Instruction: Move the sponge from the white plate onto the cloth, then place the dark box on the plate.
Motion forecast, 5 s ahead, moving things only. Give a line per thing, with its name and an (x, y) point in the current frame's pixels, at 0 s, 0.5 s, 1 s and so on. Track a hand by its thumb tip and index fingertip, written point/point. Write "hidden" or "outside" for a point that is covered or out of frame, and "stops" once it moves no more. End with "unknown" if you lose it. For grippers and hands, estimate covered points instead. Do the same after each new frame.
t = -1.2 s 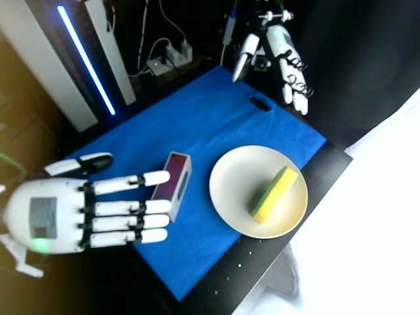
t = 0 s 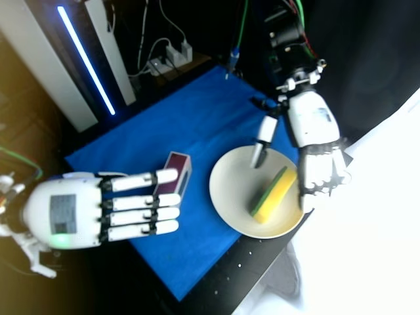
yellow and green sponge: (274, 194) (274, 194) (274, 194) (263, 179) (239, 118) (227, 104) (220, 107) (212, 110) hidden hidden (211, 110)
dark maroon box: (171, 186) (171, 186) (171, 186) (171, 186) (171, 186) (171, 186) (171, 186) (171, 186) (187, 162) (207, 131) (250, 145)
left robot hand: (127, 177)/(177, 174) (129, 174)/(179, 170) (132, 171)/(182, 167) (132, 169)/(182, 164) (133, 156)/(181, 153) (140, 156)/(190, 152) (147, 160)/(201, 155) (154, 164)/(212, 158) (172, 141)/(227, 132) (192, 111)/(244, 100) (236, 133)/(286, 132)
right robot hand: (254, 167)/(306, 211) (260, 170)/(302, 209) (266, 173)/(297, 208) (265, 160)/(278, 176) (242, 98)/(248, 110) (225, 80)/(239, 94) (212, 78)/(238, 97) (198, 76)/(237, 100) (194, 75)/(235, 96) (191, 74)/(234, 92) (185, 72)/(227, 99)

